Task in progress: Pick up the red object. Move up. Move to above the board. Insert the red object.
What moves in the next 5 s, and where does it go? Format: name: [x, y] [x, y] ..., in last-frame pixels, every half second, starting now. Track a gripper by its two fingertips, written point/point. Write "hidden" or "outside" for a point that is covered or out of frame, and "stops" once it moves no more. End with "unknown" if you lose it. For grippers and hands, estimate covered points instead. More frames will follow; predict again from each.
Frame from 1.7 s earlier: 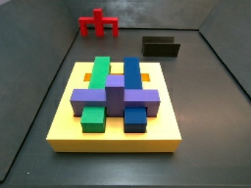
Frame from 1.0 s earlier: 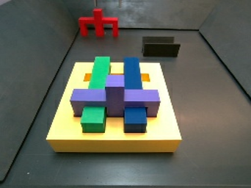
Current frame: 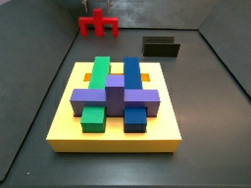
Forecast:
red three-pronged block: [98, 23] [98, 23] [98, 23] [97, 22] [98, 22] [99, 21] [100, 15] [99, 10] hidden hidden hidden
robot gripper: [87, 12]/[109, 13] [86, 13]/[108, 14] [85, 16]/[107, 16] [89, 16]/[103, 17] [92, 16]/[102, 16] [93, 15]/[103, 15] [94, 9]/[104, 9] [94, 4]/[104, 4] outside outside outside

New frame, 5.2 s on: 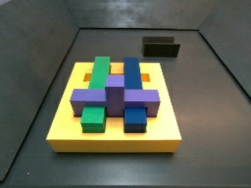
red three-pronged block: hidden hidden [120, 0] [116, 5] [115, 19] [114, 32] [116, 40] [119, 44] [119, 47] [118, 47] [117, 50]
robot gripper: outside outside outside outside [103, 7]/[125, 9] [103, 23]/[124, 24] [105, 32]/[125, 33] [109, 37]/[129, 37] [109, 39]/[128, 40] [109, 40]/[128, 40] [107, 42]/[126, 44]

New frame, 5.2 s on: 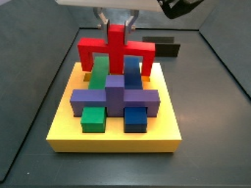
red three-pronged block: [116, 51] [117, 57] [116, 59] stops
robot gripper: [107, 44]/[125, 45] [108, 50]/[126, 51] [107, 52]/[125, 53] [107, 53]/[126, 54] stops

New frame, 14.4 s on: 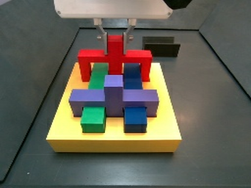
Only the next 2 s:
red three-pronged block: [115, 60] [116, 60] [118, 61] [118, 64] [117, 68]
robot gripper: [106, 55]/[125, 55] [107, 55]/[126, 55] [109, 56]/[127, 56] [109, 59]/[127, 59] [108, 64]/[126, 65]

